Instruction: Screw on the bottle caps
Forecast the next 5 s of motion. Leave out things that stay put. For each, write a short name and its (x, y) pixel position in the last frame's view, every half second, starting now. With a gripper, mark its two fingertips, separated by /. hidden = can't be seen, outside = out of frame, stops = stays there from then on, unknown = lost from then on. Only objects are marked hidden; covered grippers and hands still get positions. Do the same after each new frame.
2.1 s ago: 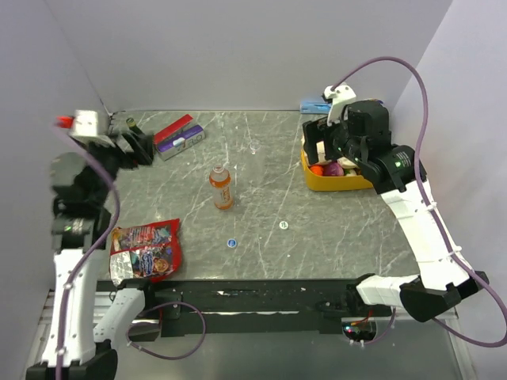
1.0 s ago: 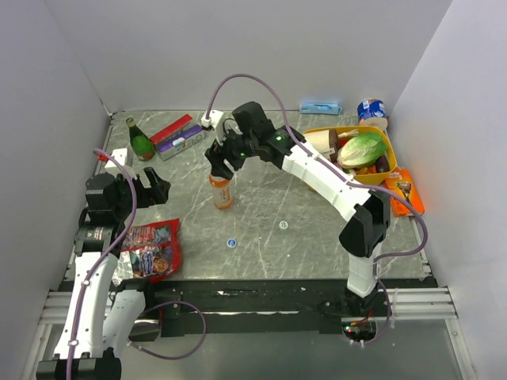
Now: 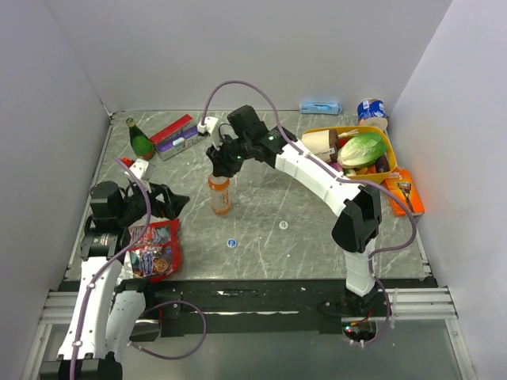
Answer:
orange drink bottle: (220, 192) (212, 186) (210, 187) (210, 188) (211, 190) (207, 193) (201, 194) (200, 195) (200, 196) (203, 196) (225, 224)
robot's left gripper: (166, 188)/(188, 197) (198, 188)/(213, 206) (203, 182)/(217, 202) (211, 184)/(221, 202) (217, 198)/(224, 209) (217, 193)/(223, 202) (204, 197)/(212, 204) (203, 198)/(211, 204) (203, 198)/(211, 205) (204, 199)/(212, 206) (232, 225)/(236, 236)
robot's right gripper: (215, 173)/(217, 167) (212, 161)/(214, 154) (211, 165)/(212, 158) (211, 167)/(213, 160) (219, 170)/(225, 149) (286, 199)/(290, 180) (289, 222)/(282, 210) (287, 228)/(279, 218) (287, 230)/(281, 223) (286, 230)/(281, 224) (270, 188)/(267, 178)

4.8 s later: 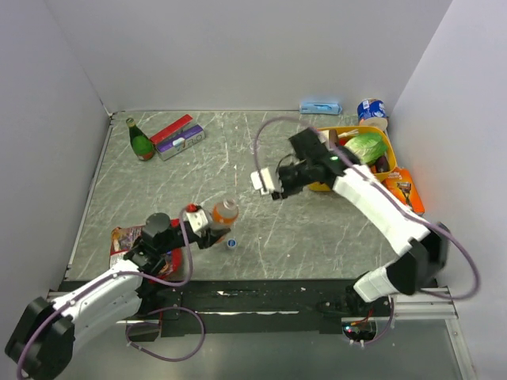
orange drink bottle: (223, 219) (229, 231) (230, 236) (230, 240) (231, 240) (232, 237) (230, 232) (227, 225) (226, 220) (227, 215) (228, 216)
robot's left gripper: (225, 219)/(230, 229) (236, 230)/(239, 241) (238, 235)/(240, 247) (240, 237)/(242, 249) (239, 237)/(241, 248) (236, 236)/(239, 247) (234, 232)/(239, 241) (228, 224)/(234, 232) (227, 221)/(233, 228) (230, 213)/(237, 220) (231, 215)/(238, 221)
robot's right gripper: (274, 193)/(271, 185) (261, 220)/(256, 212) (250, 225)/(245, 217) (246, 230)/(239, 223) (244, 230)/(238, 222) (242, 226)/(237, 218) (236, 217)/(233, 209) (229, 206)/(229, 198) (228, 202)/(229, 194) (227, 195)/(230, 183) (240, 201)/(246, 179)

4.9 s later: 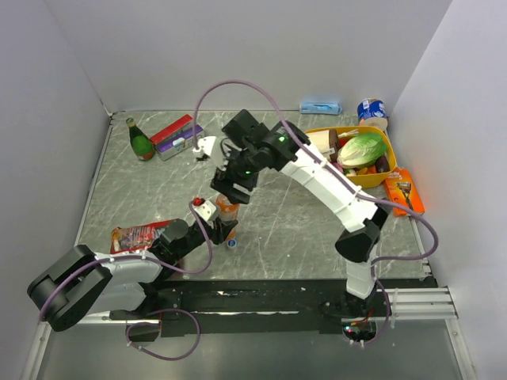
orange drink bottle: (227, 215) (235, 225) (238, 233) (238, 234) (238, 232) (234, 220) (229, 209) hidden hidden hidden (229, 209)
robot's left gripper: (231, 214)/(238, 221) (238, 226)/(243, 236) (242, 232)/(244, 243) (243, 233)/(245, 243) (243, 233)/(245, 243) (229, 215)/(236, 223) (225, 210)/(232, 217) (237, 222)/(241, 231) (239, 225)/(242, 235) (239, 224)/(243, 235) (229, 213)/(235, 222)
robot's right gripper: (233, 201)/(239, 179) (272, 205)/(266, 183) (264, 231)/(251, 215) (261, 233)/(247, 219) (255, 229)/(248, 221) (241, 204)/(241, 196) (239, 205)/(243, 189) (267, 217)/(258, 193) (255, 223)/(246, 208) (254, 223)/(248, 214) (244, 208)/(242, 199)

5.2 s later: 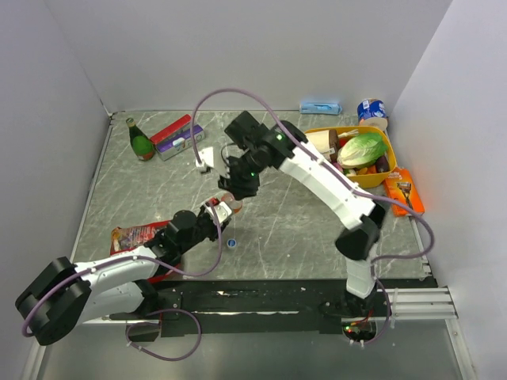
orange drink bottle: (229, 209) (229, 209) (232, 211) (234, 212) (236, 215) (240, 228) (241, 231) (241, 230) (239, 217) (234, 202) (236, 200)
robot's left gripper: (225, 210)/(231, 218) (224, 211)/(231, 218) (228, 209)/(236, 216) (233, 212)/(240, 219) (239, 217)/(245, 225) (244, 228)/(247, 238) (245, 226)/(248, 236) (245, 226)/(247, 236) (233, 212)/(239, 220) (222, 200)/(228, 207) (225, 199)/(231, 207)
robot's right gripper: (236, 199)/(235, 190) (233, 196)/(234, 188) (230, 198)/(232, 186) (234, 205)/(237, 182) (261, 215)/(262, 189) (268, 223)/(257, 199) (260, 230)/(247, 212) (256, 226)/(249, 217) (246, 202)/(245, 194) (243, 194)/(247, 188) (248, 185)/(253, 166)

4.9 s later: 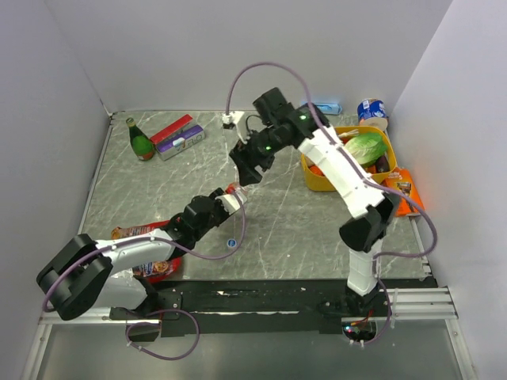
orange drink bottle: (235, 197) (238, 214) (238, 216) (233, 201) (234, 191) (238, 186) (272, 179) (300, 187) (306, 190) stops
white bottle cap: hidden (250, 207) hidden hidden hidden hidden hidden hidden hidden hidden (312, 168)
robot's left gripper: (222, 196)/(229, 204) (235, 214)/(238, 224) (237, 218)/(239, 228) (233, 208)/(237, 217) (222, 192)/(230, 199) (224, 188)/(237, 200) (233, 199)/(248, 222) (234, 205)/(247, 228) (232, 205)/(245, 228) (233, 208)/(246, 232) (226, 207)/(240, 230)
robot's right gripper: (241, 185)/(250, 168) (272, 223)/(263, 200) (255, 219)/(246, 204) (249, 203)/(247, 194) (243, 180)/(247, 175) (244, 174)/(250, 170) (282, 167)/(286, 161) (305, 174)/(309, 167) (310, 174)/(314, 168) (306, 178)/(318, 164) (287, 163)/(302, 145)

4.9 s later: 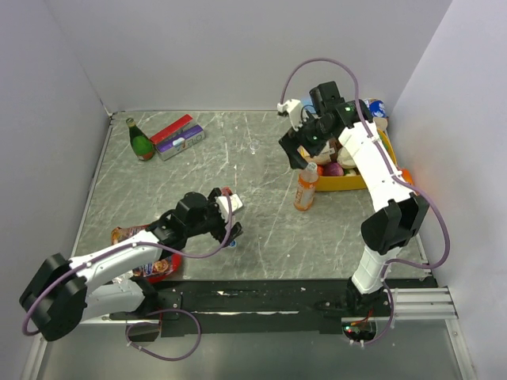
clear plastic bottle: (253, 163) (253, 163) (253, 166) (247, 169) (234, 179) (229, 186) (206, 176) (177, 163) (159, 157) stops
robot's left gripper: (229, 208)/(242, 231) (215, 199)/(231, 222) (210, 194)/(227, 216) (218, 186)/(235, 208) (223, 180)/(240, 201) (231, 184)/(243, 203) (215, 184)/(226, 197) (178, 170)/(193, 176) (165, 170)/(181, 174) stops
robot's right gripper: (293, 167)/(307, 149) (248, 152)/(261, 134) (249, 150)/(254, 145) (246, 149)/(249, 144) (239, 159)/(240, 152) (235, 164)/(236, 157) (250, 157)/(254, 141) (248, 232)/(241, 220) (238, 242)/(228, 234) (236, 247)/(226, 241) (234, 246)/(228, 241)

